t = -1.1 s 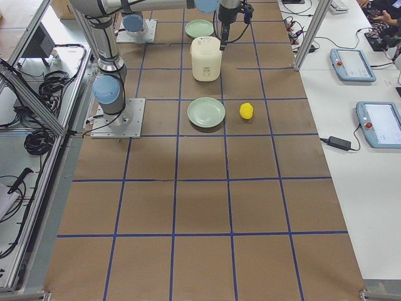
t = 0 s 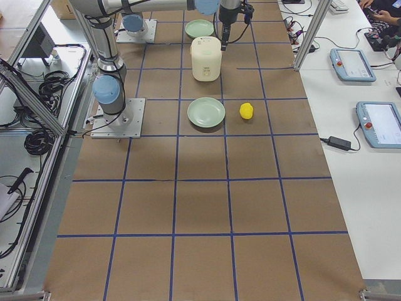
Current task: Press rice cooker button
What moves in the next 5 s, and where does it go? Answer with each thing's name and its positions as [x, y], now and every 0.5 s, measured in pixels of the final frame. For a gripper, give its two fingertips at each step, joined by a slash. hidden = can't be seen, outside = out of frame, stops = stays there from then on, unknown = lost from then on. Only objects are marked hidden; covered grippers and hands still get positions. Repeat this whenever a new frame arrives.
black robot gripper: [223, 51]/[223, 50] [219, 47]/[219, 45] [215, 43]/[215, 41] [213, 43]/[213, 41] [211, 44]/[211, 43] [210, 47]/[210, 45] [207, 50]/[207, 49] stops

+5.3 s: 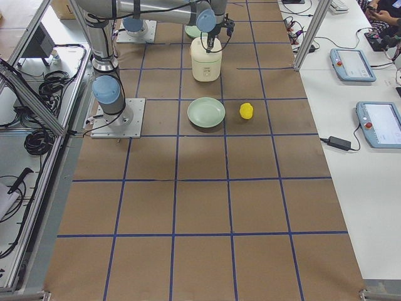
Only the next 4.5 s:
cream rice cooker lid: [206, 47] [205, 37] [205, 30] [205, 24] stops
black robot gripper: [208, 53]/[208, 51] [218, 46]/[218, 45] [224, 47]/[224, 46] [229, 49]/[229, 48] stops

